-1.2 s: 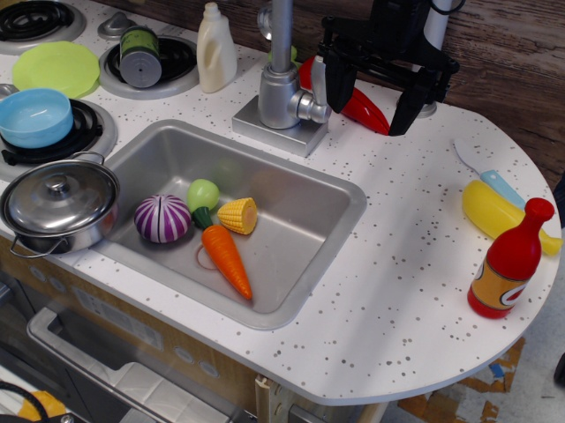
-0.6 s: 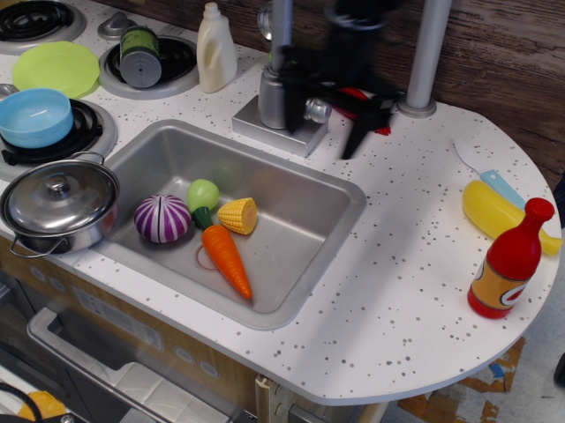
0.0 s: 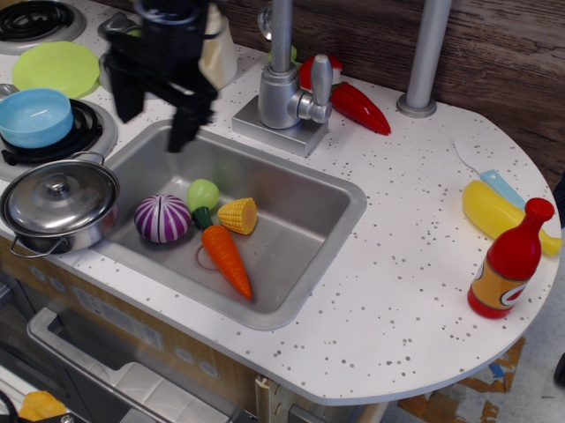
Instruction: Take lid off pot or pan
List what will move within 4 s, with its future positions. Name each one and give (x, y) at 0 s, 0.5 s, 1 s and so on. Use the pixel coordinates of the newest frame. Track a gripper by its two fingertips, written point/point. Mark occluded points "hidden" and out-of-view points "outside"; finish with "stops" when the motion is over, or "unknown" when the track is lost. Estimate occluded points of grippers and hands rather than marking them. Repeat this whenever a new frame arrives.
steel pot lid: (59, 196) (59, 196) (59, 196) (59, 197) (57, 197) (61, 190) (89, 172) (130, 175) (185, 228)
black gripper: (126, 121)/(174, 152) (45, 130)/(88, 161) (32, 150)/(68, 181) (36, 169)/(67, 196) (44, 180)/(67, 200) (55, 179)/(69, 192) (83, 160)/(98, 173) (124, 163)/(139, 177) (179, 217)/(194, 231)

